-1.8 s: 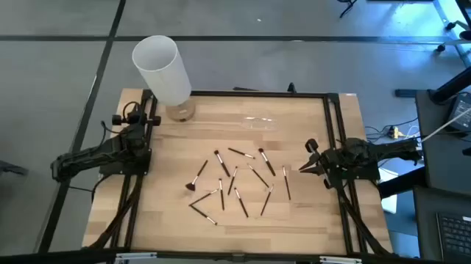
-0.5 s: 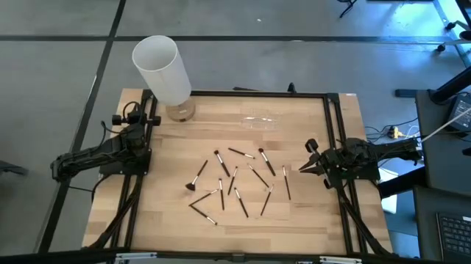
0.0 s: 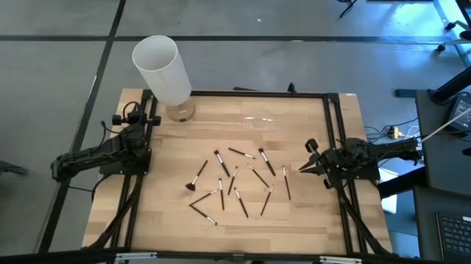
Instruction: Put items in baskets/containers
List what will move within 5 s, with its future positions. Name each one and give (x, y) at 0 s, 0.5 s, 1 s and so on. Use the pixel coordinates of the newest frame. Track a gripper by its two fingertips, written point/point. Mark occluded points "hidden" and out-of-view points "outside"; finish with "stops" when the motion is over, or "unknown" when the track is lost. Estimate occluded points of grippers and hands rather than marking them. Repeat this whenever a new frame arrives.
robot's left gripper: (137, 103)/(137, 103) (137, 103)/(137, 103) (136, 103)/(136, 103) (142, 102)/(143, 102) (150, 102)/(150, 102) (173, 109)/(173, 109) (185, 122)/(185, 122) (192, 130)/(193, 131) (195, 131)/(197, 134) stops
robot's right gripper: (300, 171)/(300, 170) (301, 171)/(300, 170) (304, 168)/(303, 166) (299, 132)/(300, 131) (288, 138)/(288, 137) (273, 143)/(273, 142) (260, 151)/(262, 150) (259, 153)/(262, 150) (261, 156)/(265, 151) (262, 159)/(265, 156) (259, 153)/(262, 151)

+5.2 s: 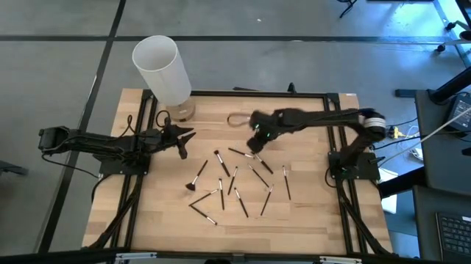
black makeup brush with small head: (263, 162) (263, 161) (263, 161) (264, 161) (264, 159) (260, 158) hidden hidden hidden (256, 115) (256, 115)
robot's right gripper: (256, 137)/(258, 136) (255, 147)/(257, 145) (257, 159)/(262, 154) (257, 160)/(261, 156) (259, 159)/(260, 158) (251, 149)/(252, 148) (250, 100)/(252, 99) (258, 99)/(260, 98) (261, 104)/(265, 102) (251, 110)/(256, 107) (225, 142)/(228, 138)

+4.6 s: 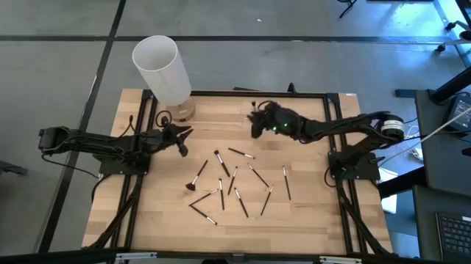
black makeup brush with round head: (222, 163) (222, 163) (222, 163) (226, 161) (229, 152) (234, 128) (251, 114) (260, 110) (260, 115) stops
robot's left gripper: (192, 127)/(193, 129) (190, 127)/(192, 129) (189, 129)/(190, 131) (189, 125)/(191, 127) (190, 121)/(192, 123) (191, 122)/(193, 124) (191, 121)/(193, 123) (191, 120)/(192, 122) (191, 119)/(192, 121) (189, 115)/(190, 117) (184, 108)/(186, 110)
robot's right gripper: (245, 117)/(249, 114) (222, 147)/(226, 143) (217, 159)/(222, 153) (221, 157)/(223, 155) (218, 152)/(219, 150) (230, 119)/(232, 117) (249, 97)/(251, 96) (257, 102)/(259, 101) (256, 106)/(260, 103) (227, 125)/(230, 121) (207, 159)/(206, 154)

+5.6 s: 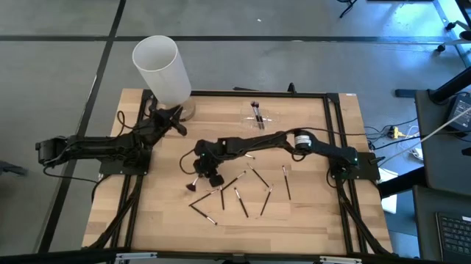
fan makeup brush: (197, 177) (202, 174) (206, 170) (210, 167) (216, 162) (230, 136) (251, 110) (255, 107) (248, 110) (236, 115) (235, 115)
robot's left gripper: (181, 105)/(183, 107) (181, 105)/(183, 106) (181, 106)/(183, 108) (181, 110)/(183, 112) (180, 115)/(182, 117) (181, 117)/(183, 118) (182, 114)/(184, 116) (183, 113)/(185, 114) (183, 112)/(185, 114) (183, 112)/(185, 114) (192, 120)/(193, 122)
robot's right gripper: (198, 178)/(196, 173) (205, 173)/(204, 172) (208, 171)/(208, 170) (210, 167)/(210, 166) (215, 166)/(215, 165) (231, 134)/(231, 133) (254, 108)/(255, 108) (258, 108)/(259, 107) (258, 108)/(262, 106) (258, 111)/(260, 109) (246, 126)/(248, 124)

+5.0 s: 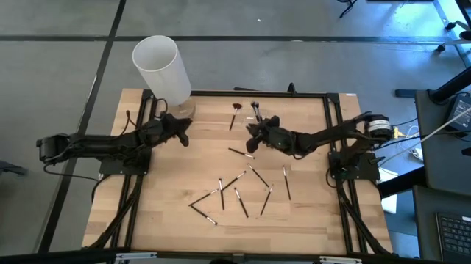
fan makeup brush: (235, 115) (235, 115) (235, 115) (235, 115) (235, 115) (234, 115) (232, 114) (231, 111) (229, 109) (242, 106) (260, 120)
robot's left gripper: (192, 120)/(193, 122) (212, 128)/(214, 129) (230, 118)/(232, 120) (230, 118)/(233, 122) (229, 117)/(233, 120) (230, 118)/(233, 122) (229, 121)/(232, 124) (223, 122)/(224, 122) (223, 113)/(223, 114) (235, 114)/(236, 115) (252, 126)/(253, 127)
robot's right gripper: (246, 126)/(248, 124) (265, 136)/(267, 133) (280, 136)/(282, 134) (283, 138)/(285, 135) (284, 136)/(286, 134) (284, 136)/(286, 134) (284, 136)/(286, 134) (285, 136)/(286, 134) (286, 137)/(288, 134) (276, 132)/(277, 130) (278, 129)/(280, 125)

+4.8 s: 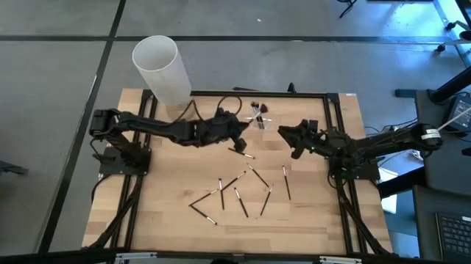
fan makeup brush: (256, 117) (266, 125) (271, 131) (271, 135) (271, 136) (270, 132) (266, 116) (261, 112) (256, 114) stops
robot's left gripper: (247, 123)/(248, 125) (260, 134)/(261, 136) (263, 138)/(263, 139) (263, 140)/(264, 141) (264, 143)/(265, 144) (261, 139)/(263, 145) (237, 137)/(240, 145) (230, 140)/(233, 149) (229, 141)/(232, 150) (233, 142)/(234, 151) (245, 147)/(244, 155)
robot's right gripper: (278, 129)/(279, 126) (275, 134)/(276, 129) (272, 132)/(274, 127) (272, 132)/(273, 129) (272, 133)/(272, 131) (270, 129)/(270, 128) (266, 109)/(267, 108) (258, 105)/(259, 104) (257, 107)/(261, 103) (265, 130)/(268, 126) (271, 141)/(272, 137)

